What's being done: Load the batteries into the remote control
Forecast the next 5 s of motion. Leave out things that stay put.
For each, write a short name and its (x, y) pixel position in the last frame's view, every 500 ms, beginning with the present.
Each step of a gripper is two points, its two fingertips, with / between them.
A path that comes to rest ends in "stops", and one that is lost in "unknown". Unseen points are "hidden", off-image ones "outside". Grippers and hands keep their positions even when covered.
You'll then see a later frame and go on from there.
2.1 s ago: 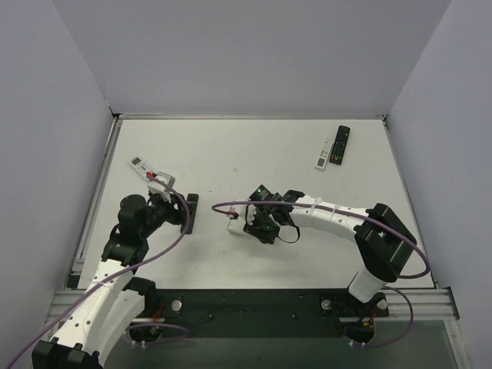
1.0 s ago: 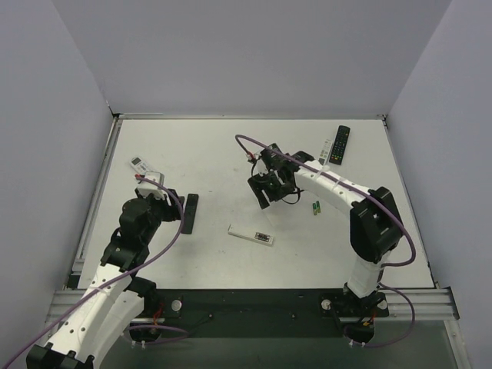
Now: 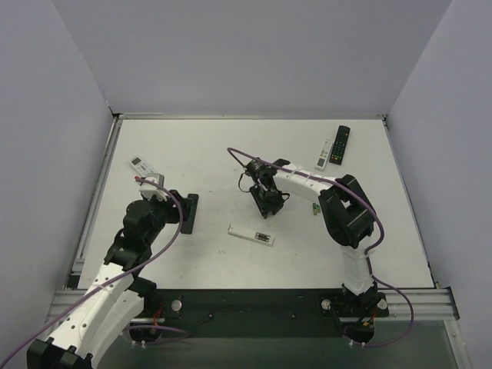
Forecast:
white battery cover: (265, 204) (264, 199) (260, 196) (258, 196) (259, 195) (257, 190) (257, 187) (256, 186) hidden hidden (249, 186)
robot's left gripper: (175, 198)/(192, 199) (202, 200)/(214, 196) (232, 188)/(241, 183) (247, 190)/(250, 188) (252, 185)/(252, 185) (252, 180)/(252, 180) (250, 175)/(251, 176) (230, 168)/(241, 165) (231, 177)/(242, 169) (237, 179)/(241, 176) (237, 179)/(238, 178)
robot's right gripper: (266, 217)/(273, 214) (265, 209)/(271, 206) (259, 208)/(265, 204) (258, 207)/(264, 204) (257, 205)/(269, 199) (259, 203)/(267, 197) (259, 202)/(260, 201) (266, 198)/(268, 196) (267, 194)/(269, 192) (263, 193)/(265, 191) (256, 201)/(265, 185)

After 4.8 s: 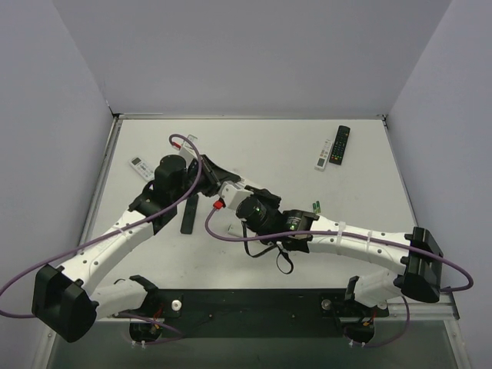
white battery cover: (249, 184) (248, 190) (245, 189) (244, 191) hidden (251, 214) (252, 227) (252, 233) stops
robot's left gripper: (239, 178)/(239, 177) (232, 180)/(233, 180) (235, 180)/(235, 180) (234, 183)/(235, 183) (234, 185)/(235, 185) (196, 185)/(209, 183) (156, 196)/(175, 193) (152, 203)/(172, 201) stops
robot's right gripper: (261, 195)/(265, 189) (262, 204)/(278, 181) (252, 213)/(263, 191) (247, 205)/(255, 188) (244, 201)/(248, 192) (249, 218)/(252, 210) (252, 238)/(254, 230) (252, 240)/(254, 232) (252, 239)/(255, 231) (251, 235)/(254, 228) (251, 235)/(253, 227)

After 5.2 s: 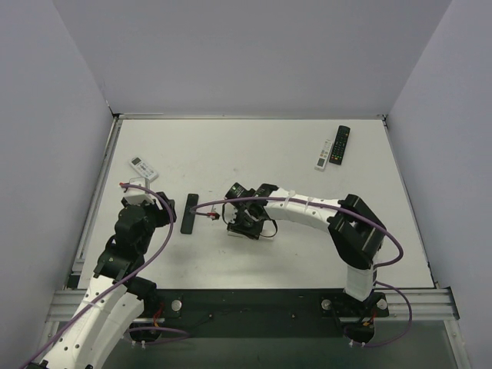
robot's left gripper: (152, 202)/(172, 200) (153, 203)/(173, 200) (153, 203)/(173, 200) (153, 203)/(173, 200) (153, 202)/(173, 200) (157, 202)/(177, 201) (166, 202)/(185, 203) (169, 203)/(187, 204) stops

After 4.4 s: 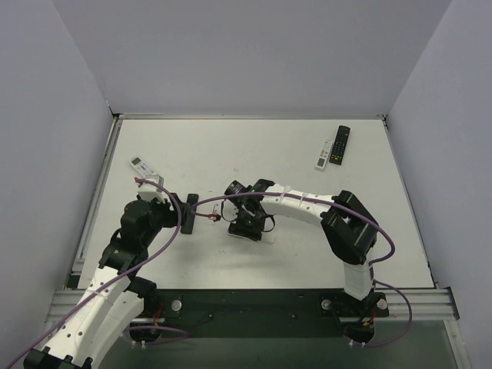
robot's left gripper: (169, 203)/(188, 204) (170, 204)/(189, 205) (188, 214)/(204, 215) (209, 223)/(225, 225) (214, 228)/(229, 229) (221, 230)/(235, 231) (228, 230)/(235, 230) stops
robot's right gripper: (255, 239)/(257, 228) (255, 239)/(257, 229) (254, 221)/(265, 206) (269, 235)/(284, 232) (265, 236)/(278, 236) (267, 237)/(277, 238) (266, 239)/(275, 239) (269, 239)/(275, 239) (269, 234)/(276, 235) (270, 230)/(279, 231) (273, 228)/(281, 229)

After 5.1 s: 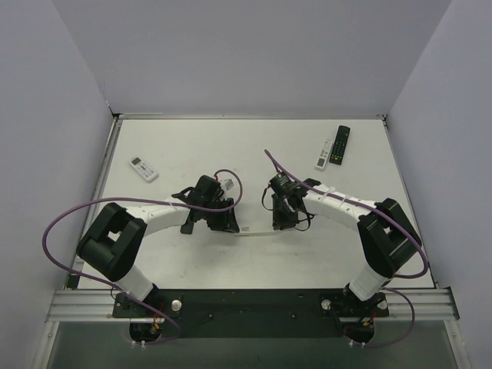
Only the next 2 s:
robot's left gripper: (232, 231)/(238, 230) (234, 231)/(238, 231) (234, 231)/(237, 231) (226, 227)/(234, 226) (194, 193)/(213, 189)
robot's right gripper: (275, 228)/(280, 228) (275, 228)/(279, 228) (271, 228)/(278, 228) (277, 202)/(299, 203) (336, 180)/(369, 191)

